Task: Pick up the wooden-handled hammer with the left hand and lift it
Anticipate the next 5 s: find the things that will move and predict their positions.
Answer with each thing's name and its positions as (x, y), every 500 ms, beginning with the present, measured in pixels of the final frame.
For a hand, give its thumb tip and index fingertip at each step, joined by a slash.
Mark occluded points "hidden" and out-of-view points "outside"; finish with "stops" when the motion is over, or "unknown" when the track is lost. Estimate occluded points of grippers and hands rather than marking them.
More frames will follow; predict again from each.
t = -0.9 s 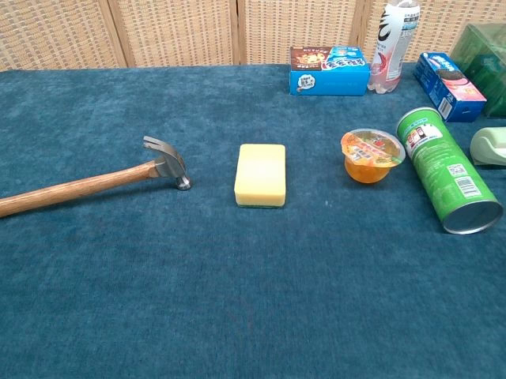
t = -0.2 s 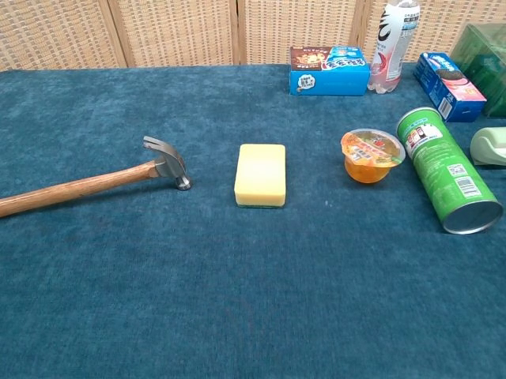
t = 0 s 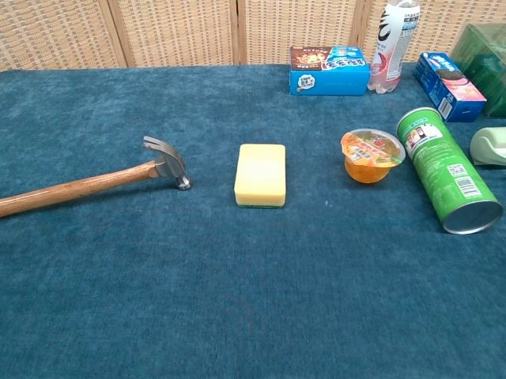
wooden-handled claw hammer: (84, 186) (84, 186) (84, 186) (84, 186) (84, 186) (84, 182) (84, 147) (95, 110) (133, 91) (155, 94) (149, 84)
five-fingered robot hand: outside (48, 191)/(67, 158) (84, 189)/(96, 161) (93, 190)/(106, 168) (95, 190)/(109, 173) (97, 186)/(111, 169) (100, 151)/(114, 137) (106, 117)/(125, 104) (144, 101)/(165, 88) (171, 108)/(192, 95) (169, 97)/(191, 81)

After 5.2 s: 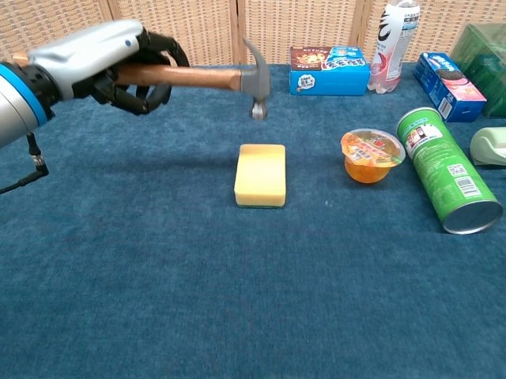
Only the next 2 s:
wooden-handled claw hammer: (145, 74) (161, 118) (98, 49) (46, 120) (54, 197)
five-fingered robot hand: (166, 86)/(187, 68) (180, 129)/(200, 116) (115, 58)/(131, 37) (60, 130)/(78, 112) (70, 196)/(89, 113)

